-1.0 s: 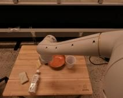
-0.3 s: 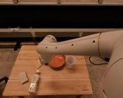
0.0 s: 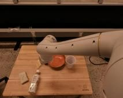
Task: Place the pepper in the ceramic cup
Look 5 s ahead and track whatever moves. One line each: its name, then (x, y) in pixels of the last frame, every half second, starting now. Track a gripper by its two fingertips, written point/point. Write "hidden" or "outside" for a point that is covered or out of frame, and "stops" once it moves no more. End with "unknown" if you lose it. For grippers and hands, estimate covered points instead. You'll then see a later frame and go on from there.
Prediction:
dark red pepper: (43, 61) (43, 61) (43, 61) (43, 61) (43, 61) (43, 61) (43, 61) (43, 62) (42, 63) (42, 60) (46, 56)
robot's right gripper: (38, 68)/(51, 61) (38, 68)/(51, 61) (38, 68)/(51, 61) (36, 65)/(48, 57) (34, 62)/(44, 54) (34, 62)/(43, 55) (35, 64)/(43, 56) (37, 64)/(43, 58) (40, 63)/(41, 62) (40, 60)/(40, 59) (42, 55)/(43, 54)

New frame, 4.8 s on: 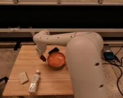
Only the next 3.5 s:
dark red pepper: (42, 57) (52, 55) (58, 55) (64, 55) (70, 54) (70, 55) (70, 57) (70, 61)
robot's right gripper: (40, 56)/(40, 56) (49, 53)/(50, 52) (59, 51)/(60, 50) (65, 49)/(66, 49) (68, 52)/(70, 51) (65, 53)/(74, 51) (64, 53)/(75, 51) (64, 53)/(75, 49)

